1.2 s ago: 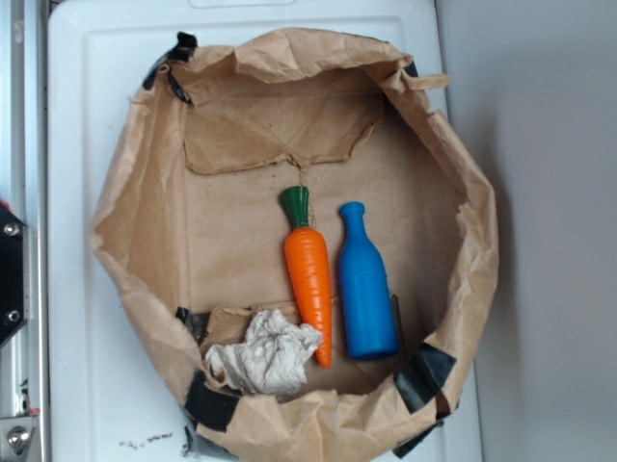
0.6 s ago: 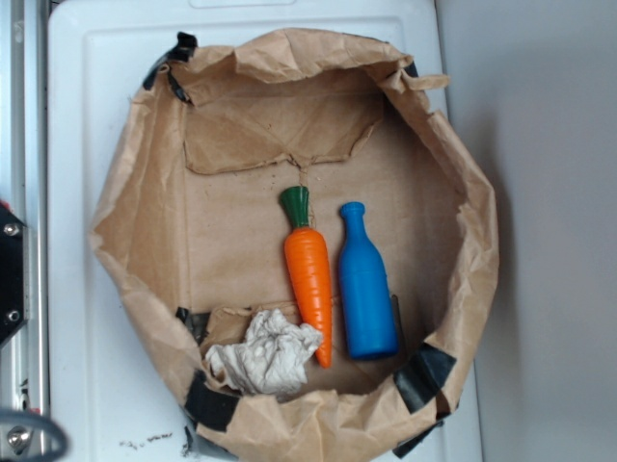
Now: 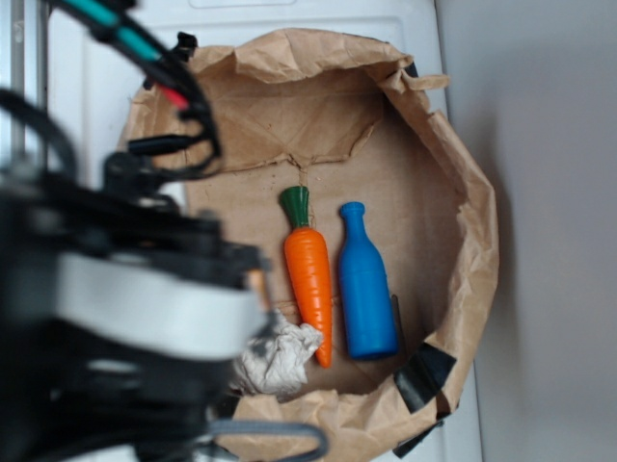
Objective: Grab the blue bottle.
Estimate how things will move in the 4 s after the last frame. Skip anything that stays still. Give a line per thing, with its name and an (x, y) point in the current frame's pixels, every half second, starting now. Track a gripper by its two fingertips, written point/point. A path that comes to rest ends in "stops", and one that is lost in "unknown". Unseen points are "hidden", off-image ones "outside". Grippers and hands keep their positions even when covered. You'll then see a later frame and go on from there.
blue bottle: (365, 286) (365, 286) (365, 286) hidden (365, 286) (365, 286) (363, 292) (354, 312) (331, 329)
orange toy carrot: (308, 272) (308, 272) (308, 272) (308, 272) (308, 272) (308, 272) (308, 283) (301, 307) (268, 314)
crumpled white paper: (264, 354) hidden hidden (264, 354) (264, 354) (264, 354) (284, 366) (299, 382) (284, 388)
black robot gripper: (174, 274)/(159, 380) (275, 241)/(270, 351) (313, 225)/(310, 334) (391, 194)/(392, 300) (388, 203)/(392, 306) (371, 221)/(376, 316) (359, 260)/(358, 336) (358, 291)/(345, 353) (342, 306)/(320, 360)

